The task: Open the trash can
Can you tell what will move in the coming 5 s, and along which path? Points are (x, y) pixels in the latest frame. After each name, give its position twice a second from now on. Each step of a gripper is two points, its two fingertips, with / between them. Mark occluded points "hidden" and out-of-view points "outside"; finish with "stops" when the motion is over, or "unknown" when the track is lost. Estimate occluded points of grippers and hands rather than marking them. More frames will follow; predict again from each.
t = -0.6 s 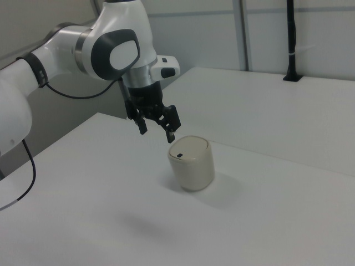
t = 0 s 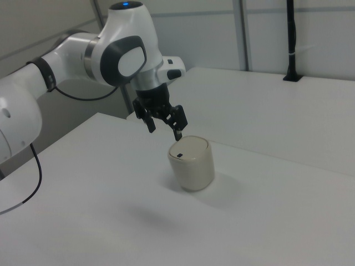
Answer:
beige trash can lid: (189, 148) (189, 148) (189, 148) (189, 148) (189, 148) (189, 148) (191, 142) (193, 135) (194, 129) stops
gripper: (179, 138)/(154, 131) (180, 143)/(166, 139) (175, 146)/(175, 146) (182, 152)/(182, 152) (181, 155)/(181, 155) (182, 155)/(182, 155) (185, 146)/(185, 146) (179, 137)/(172, 135) (176, 141)/(155, 136) (183, 147)/(157, 141) (183, 147)/(157, 141)

